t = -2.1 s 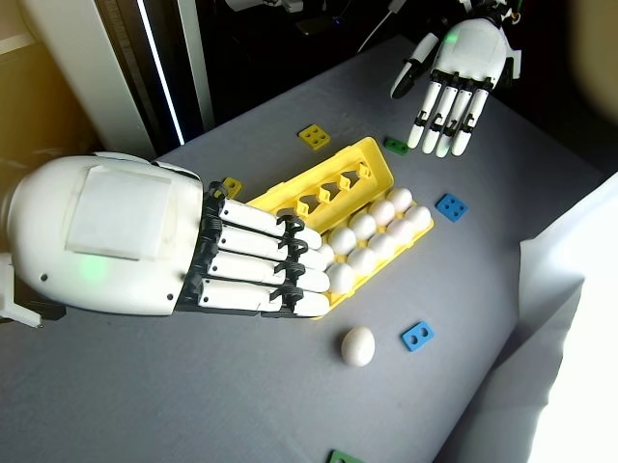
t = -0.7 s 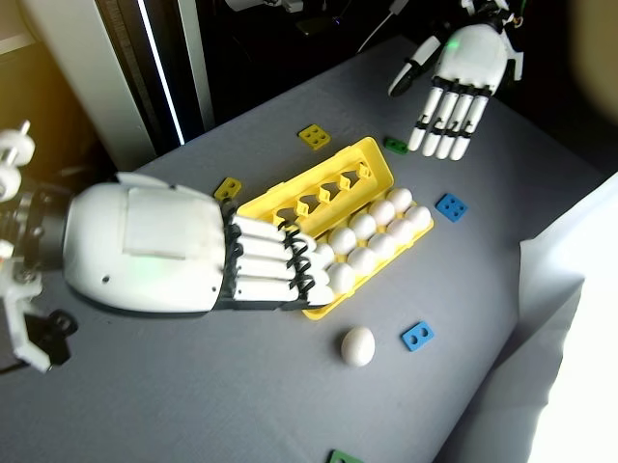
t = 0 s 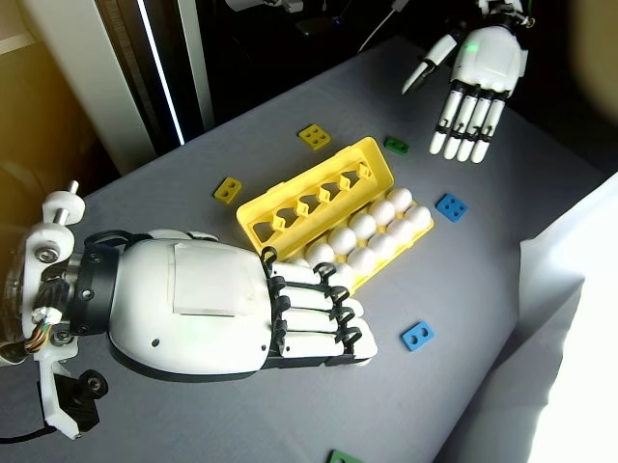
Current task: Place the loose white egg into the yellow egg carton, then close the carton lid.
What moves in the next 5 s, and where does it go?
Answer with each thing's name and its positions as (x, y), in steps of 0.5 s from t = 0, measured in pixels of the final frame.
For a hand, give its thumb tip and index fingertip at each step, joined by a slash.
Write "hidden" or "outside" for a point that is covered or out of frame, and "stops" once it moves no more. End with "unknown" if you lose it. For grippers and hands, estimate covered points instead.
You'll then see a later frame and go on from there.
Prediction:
left robot hand: (259, 267)/(344, 288) (275, 272)/(363, 294) (295, 292)/(383, 315) (314, 309)/(386, 319) (330, 325)/(369, 333) (340, 324)/(369, 329) (331, 327)/(360, 332) (344, 336)/(372, 340) (350, 337)/(379, 340) (353, 335)/(384, 339) (353, 339)/(385, 342)
right robot hand: (404, 93)/(434, 151) (396, 82)/(419, 145) (383, 72)/(391, 134) (380, 69)/(384, 133) (379, 67)/(384, 131) (377, 69)/(381, 131) stops

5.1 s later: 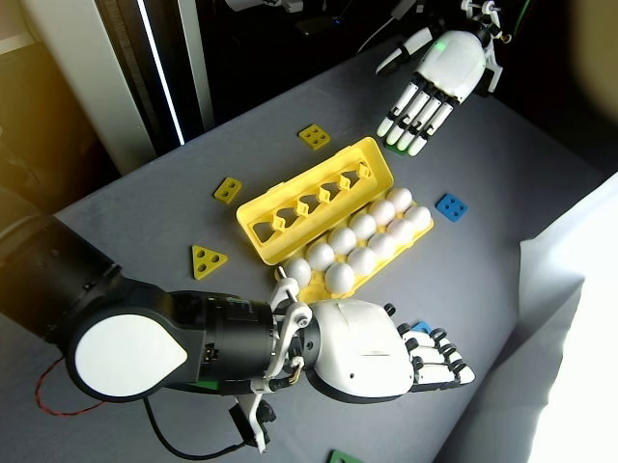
left robot hand: (353, 340)/(385, 342) (351, 344)/(383, 344) (350, 345)/(380, 345) (349, 345)/(378, 345) (348, 345)/(376, 344) (345, 347)/(372, 345) (344, 346)/(371, 344) (345, 344)/(372, 342) (344, 341)/(373, 342) (339, 319)/(371, 324) (326, 291)/(358, 302)

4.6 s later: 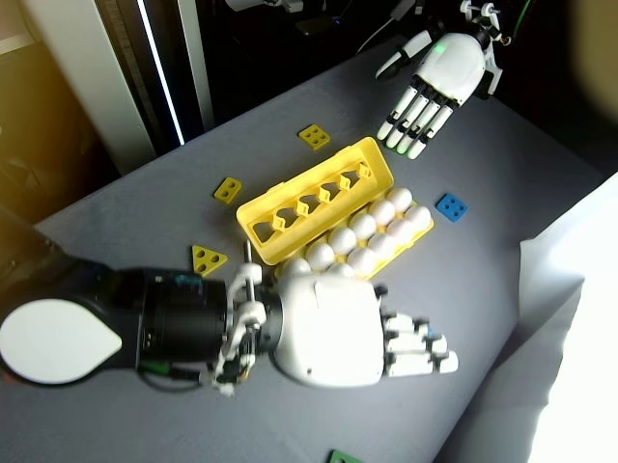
white egg: hidden (338, 290) (319, 287) (326, 280) (333, 273) (335, 270) hidden hidden hidden (317, 297) (317, 297)
left robot hand: (335, 300)/(367, 308) (323, 288)/(356, 300) (303, 282)/(336, 292) (311, 275)/(343, 287) (318, 268)/(349, 282) (320, 265)/(351, 279) (321, 261)/(364, 285) (329, 242)/(393, 291) (301, 216)/(379, 279) (245, 193)/(333, 255) (227, 177)/(319, 245)
right robot hand: (377, 77)/(380, 137) (377, 77)/(380, 137) (377, 77)/(380, 137) (377, 77)/(380, 137) (377, 77)/(380, 137) (377, 78)/(380, 137) (377, 78)/(380, 137) (377, 78)/(380, 137) (369, 77)/(370, 135) (356, 74)/(354, 132) (349, 78)/(348, 135)

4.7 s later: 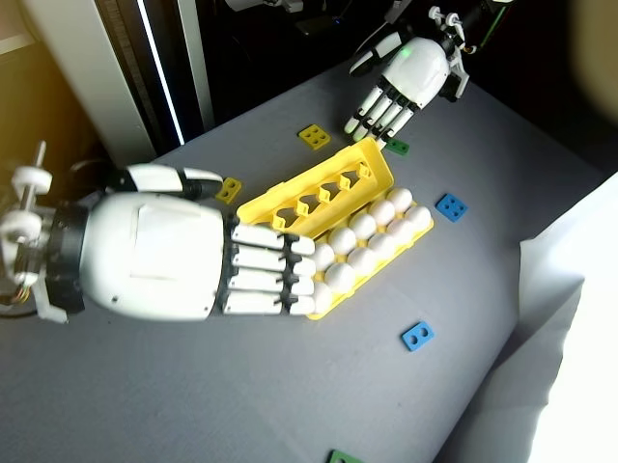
yellow egg carton: (335, 227) (335, 227) (335, 227) (336, 226) (337, 226) (338, 225) (346, 233) (356, 244) stops
left robot hand: (223, 183)/(315, 246) (229, 174)/(322, 245) (235, 164)/(330, 243) (236, 161)/(331, 242) (235, 160)/(331, 241) (235, 159)/(331, 239) (232, 158)/(329, 235) (229, 156)/(327, 230) (228, 155)/(326, 228) (229, 155)/(324, 228) (229, 160)/(313, 230)
right robot hand: (351, 73)/(348, 131) (348, 80)/(348, 137) (346, 87)/(348, 143) (348, 91)/(355, 144) (351, 93)/(363, 142) (355, 95)/(372, 141) (368, 106)/(386, 155) (383, 119)/(402, 173) (400, 109)/(420, 167) (396, 93)/(412, 155) (370, 91)/(379, 153)

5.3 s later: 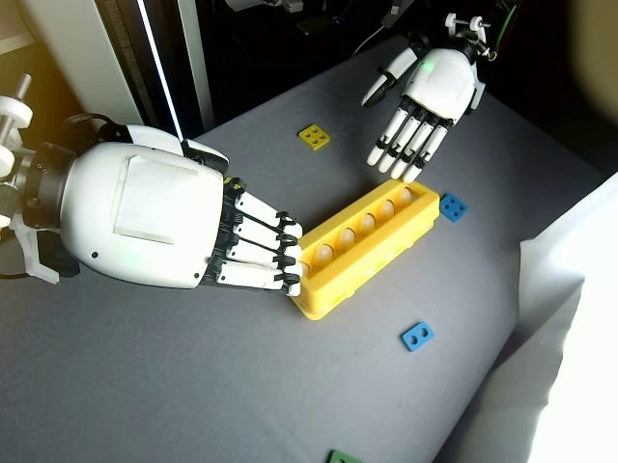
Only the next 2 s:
left robot hand: (228, 167)/(301, 232) (227, 168)/(297, 231) (227, 170)/(293, 230) (221, 176)/(274, 231) (218, 180)/(253, 229)
right robot hand: (363, 104)/(371, 163) (372, 91)/(379, 148) (381, 77)/(388, 133) (396, 55)/(402, 110) (390, 64)/(397, 109)

